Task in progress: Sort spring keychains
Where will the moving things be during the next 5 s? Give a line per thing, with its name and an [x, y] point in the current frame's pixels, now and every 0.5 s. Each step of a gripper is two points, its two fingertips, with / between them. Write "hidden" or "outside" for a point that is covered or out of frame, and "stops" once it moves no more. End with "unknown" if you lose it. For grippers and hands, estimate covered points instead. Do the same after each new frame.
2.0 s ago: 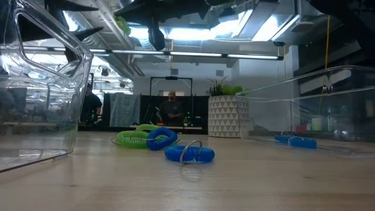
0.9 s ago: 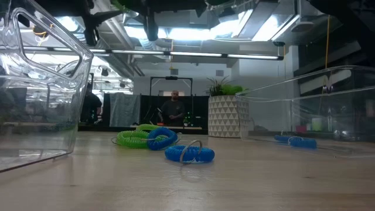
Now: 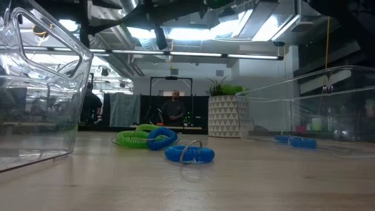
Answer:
robot's left gripper: [122, 22]/[123, 9] [120, 34]/[122, 22] [126, 34]/[128, 23] [126, 34]/[130, 24] [131, 35]/[133, 28] [133, 29]/[133, 28] [134, 29]/[134, 28] [130, 23]/[130, 22] outside outside outside
robot's right gripper: [123, 22]/[123, 23] [126, 18]/[126, 18] [126, 18]/[126, 18] [124, 16]/[124, 16] [123, 17]/[123, 17] [121, 19]/[122, 20] [120, 4]/[121, 12] [134, 15]/[136, 22] [149, 17]/[151, 25] [155, 14]/[157, 22] [155, 5]/[156, 15]

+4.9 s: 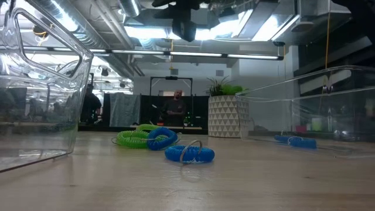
robot's left gripper: outside outside outside outside outside outside outside outside outside outside [73, 19]/[66, 4]
robot's right gripper: [155, 6]/[157, 16] [155, 8]/[156, 18] [154, 11]/[156, 20] [154, 11]/[156, 20] [154, 15]/[156, 23] [154, 17]/[156, 25] [154, 17]/[156, 25] [154, 17]/[156, 25] [157, 19]/[159, 27] [167, 25]/[168, 33] [190, 27]/[189, 35]

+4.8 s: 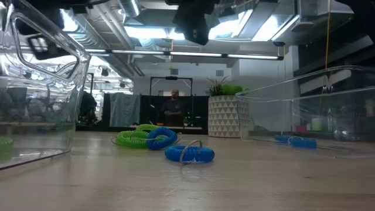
green spring keychain: [149, 130] [149, 130] [149, 130] [149, 130] [149, 130] [149, 130] [149, 130] [149, 125] [151, 112] [152, 91] [157, 42]
robot's left gripper: [32, 15]/outside [118, 20]/[115, 12] [158, 46]/[158, 45] [156, 71]/[156, 70] [147, 78]/[147, 75] [143, 109]/[144, 102] [145, 127]/[147, 124] [143, 132]/[145, 130] [139, 130]/[139, 130] [150, 82]/[150, 82] [152, 36]/[152, 36]
robot's right gripper: [176, 24]/[177, 33] [203, 25]/[202, 33] [220, 6]/[219, 8] [245, 9]/[245, 9] [256, 33]/[256, 34] [252, 35]/[252, 36] [256, 35]/[256, 35] [254, 35]/[254, 37] [254, 42]/[254, 42] stops

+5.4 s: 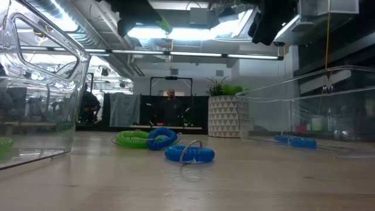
green spring keychain: [164, 25] [161, 8] hidden hidden hidden hidden hidden hidden [4, 147] stops
robot's left gripper: [160, 22]/[160, 21] [157, 6]/[157, 5] outside outside outside outside outside outside outside outside [115, 24]/[115, 18]

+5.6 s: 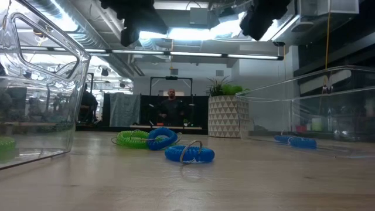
blue spring keychain: hidden hidden hidden hidden hidden hidden hidden [154, 122] [169, 74] [180, 29] hidden
robot's left gripper: [165, 33]/[166, 31] [169, 60]/[170, 59] [167, 84]/[168, 83] [169, 84]/[169, 83] [168, 107]/[169, 102] [161, 125]/[161, 121] [158, 136]/[158, 135] [156, 122]/[156, 122] [169, 63]/[169, 62] [184, 9]/[184, 8] outside
robot's right gripper: [245, 34]/[245, 35] [240, 39]/[237, 44] [241, 37]/[236, 46] [242, 37]/[236, 46] [247, 40]/[242, 49] [250, 34]/[245, 45] [250, 34]/[244, 45] [248, 35]/[243, 46] [232, 29]/[227, 38] [218, 22]/[214, 31] outside

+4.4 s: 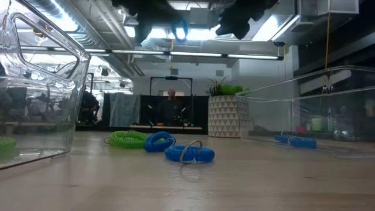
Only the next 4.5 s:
blue spring keychain: [180, 29] hidden hidden hidden hidden [254, 1] [288, 27] [300, 85] [309, 134] [311, 136]
robot's left gripper: [180, 20]/[180, 19] outside outside outside outside outside outside [187, 10]/outside [186, 12]/outside [173, 32]/[176, 17]
robot's right gripper: [221, 25]/[217, 33] outside/[197, 1] outside outside outside outside [286, 30]/[285, 33] [292, 45]/[291, 49] [295, 43]/[291, 56] [257, 29]/[254, 43]

